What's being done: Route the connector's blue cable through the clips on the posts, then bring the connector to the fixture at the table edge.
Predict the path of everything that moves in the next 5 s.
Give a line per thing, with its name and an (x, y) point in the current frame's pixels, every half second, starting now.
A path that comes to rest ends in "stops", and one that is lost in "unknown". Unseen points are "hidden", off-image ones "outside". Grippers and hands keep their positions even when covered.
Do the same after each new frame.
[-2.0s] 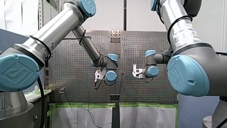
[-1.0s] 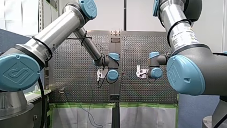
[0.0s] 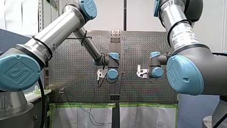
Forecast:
robot's right gripper: (144, 75) (145, 72) (145, 71) (145, 71) (146, 71) (146, 71) (147, 72) (147, 72) (148, 71) stops

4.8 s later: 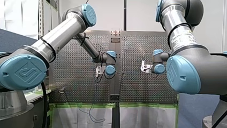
robot's left gripper: (110, 71) (110, 71) (111, 70) (111, 72) (116, 69) (117, 70) (120, 70) (121, 74) stops
robot's right gripper: (148, 69) (147, 71) (145, 71) (145, 71) stops

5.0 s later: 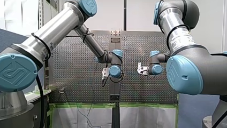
blue cable with connector: (93, 89) (93, 89) (93, 89) (93, 89) (93, 89) (93, 88) (93, 88) (93, 88) (93, 88) (94, 87) (96, 84)
robot's left gripper: (120, 75) (121, 74) (120, 70) (114, 64) (113, 60) (108, 57) (105, 61) (102, 64) (101, 65) (100, 70) (100, 71)
robot's right gripper: (144, 72) (144, 72) (144, 72) (143, 72) (143, 72) (143, 73) (143, 73) (143, 73) (145, 73) (147, 64) (153, 58)

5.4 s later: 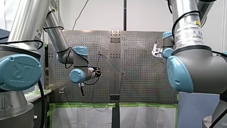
blue cable with connector: (99, 81) (101, 79) (103, 78) (104, 78) (105, 78) stops
robot's left gripper: (99, 72) (99, 72) (98, 72) (98, 73) (97, 73) (97, 74) stops
robot's right gripper: (163, 54) (167, 49) (169, 52) (175, 54) (173, 54) (171, 52) (172, 53) (169, 53) (168, 53) (170, 55) (171, 54)

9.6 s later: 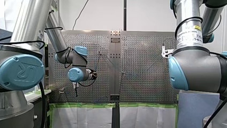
robot's right gripper: (167, 54) (167, 54) (168, 54) (168, 54) (168, 54) (169, 53) (169, 53) (170, 54) (172, 54) (177, 56) (179, 54)

